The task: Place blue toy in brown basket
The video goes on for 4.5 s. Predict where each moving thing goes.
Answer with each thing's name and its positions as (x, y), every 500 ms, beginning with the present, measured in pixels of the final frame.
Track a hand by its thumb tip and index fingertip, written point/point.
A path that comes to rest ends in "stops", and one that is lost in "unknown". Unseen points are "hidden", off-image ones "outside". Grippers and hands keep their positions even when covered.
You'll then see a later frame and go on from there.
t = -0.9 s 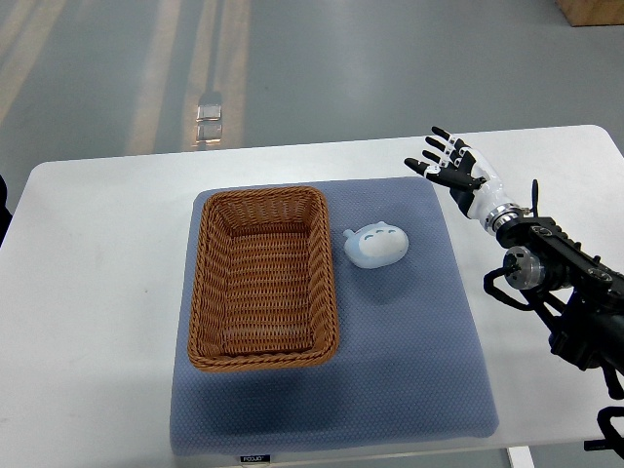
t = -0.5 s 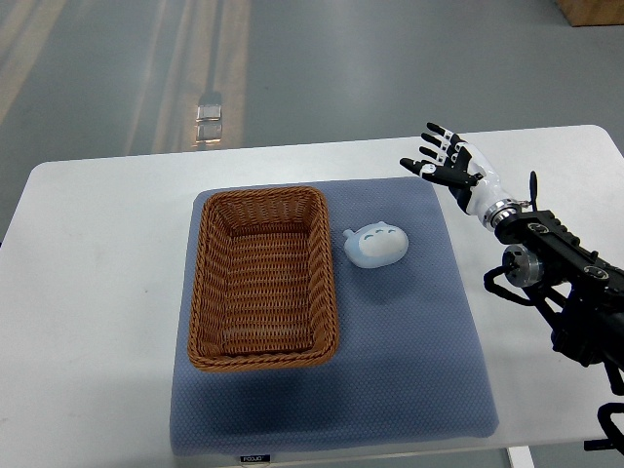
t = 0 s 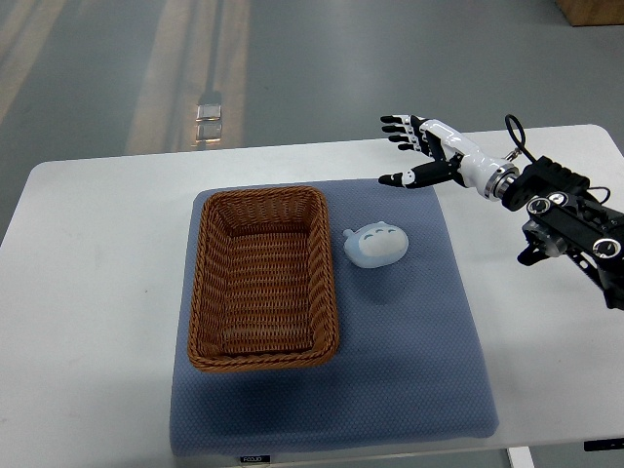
light blue plush toy: (376, 246) (376, 246) (376, 246) (378, 249) (345, 242) (289, 226) (245, 219) (251, 239) stops
white and black robot hand: (380, 180)/(382, 119) (384, 217)/(362, 162) (388, 253)/(342, 206) (390, 267)/(348, 231) (359, 260)/(319, 229) (306, 243)/(263, 213) (265, 220)/(221, 185) (277, 177)/(232, 110) (363, 133)/(378, 74) (379, 147)/(406, 113)

